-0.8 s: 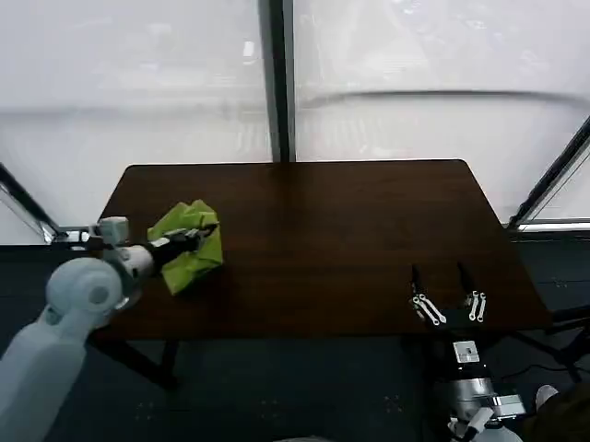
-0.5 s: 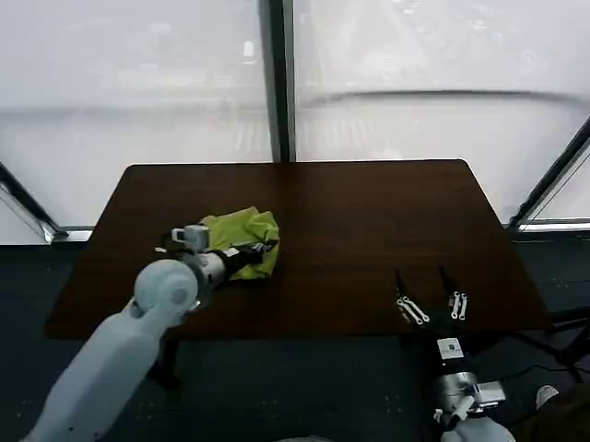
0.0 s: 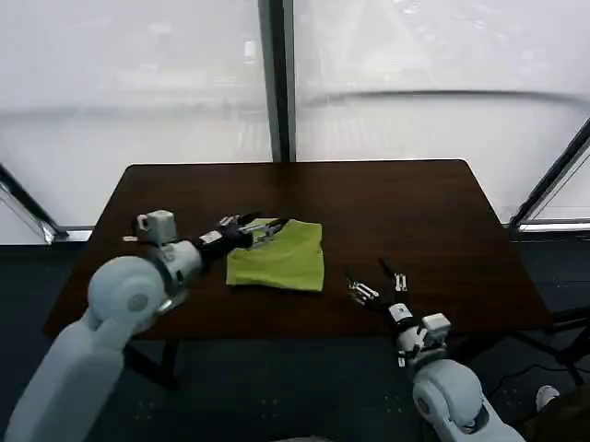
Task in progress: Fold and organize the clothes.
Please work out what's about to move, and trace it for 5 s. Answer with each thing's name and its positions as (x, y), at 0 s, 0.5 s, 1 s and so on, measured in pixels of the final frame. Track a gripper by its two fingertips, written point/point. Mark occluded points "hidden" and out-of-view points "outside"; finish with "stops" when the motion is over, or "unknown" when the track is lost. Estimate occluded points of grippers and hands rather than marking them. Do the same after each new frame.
lime green garment: (276, 254) (275, 253) (275, 252) (324, 240) (362, 234) (345, 237) (316, 240) (288, 243) (281, 252) (296, 257) (302, 259)
left gripper: (260, 214)/(289, 219) (224, 225)/(253, 228) (188, 237)/(218, 237) (172, 248)/(203, 247) (172, 253)/(203, 250) (172, 255)/(203, 252) (171, 256)/(202, 253) (171, 257)/(201, 254) (169, 258)/(199, 258) (171, 258)/(202, 256) (157, 246)/(194, 248)
right gripper: (346, 267)/(380, 258) (333, 263)/(353, 257) (321, 259)/(327, 257) (367, 248)/(370, 248) (403, 241)/(407, 241) (386, 241)/(390, 241) (358, 242)/(361, 242) (329, 242)/(333, 242) (324, 253)/(328, 253) (338, 258)/(352, 258) (348, 243)/(381, 239)

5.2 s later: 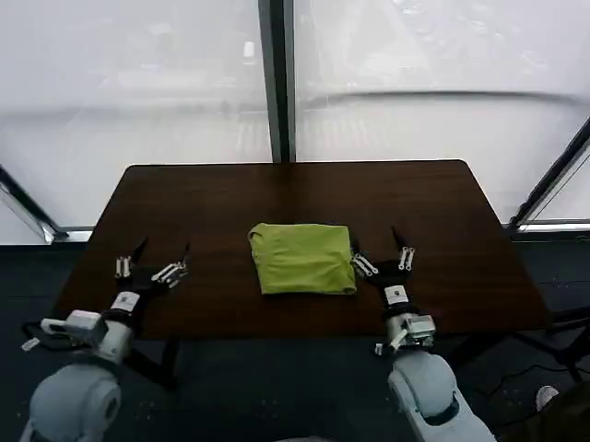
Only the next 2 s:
left gripper: (147, 238)/(188, 243) (124, 263)/(167, 267) (123, 282)/(167, 285) (122, 297)/(167, 299) (121, 303)/(167, 303)
right gripper: (351, 232)/(393, 227) (380, 249)/(421, 245) (373, 279)/(415, 274) (369, 297)/(411, 291) (369, 297)/(411, 292)

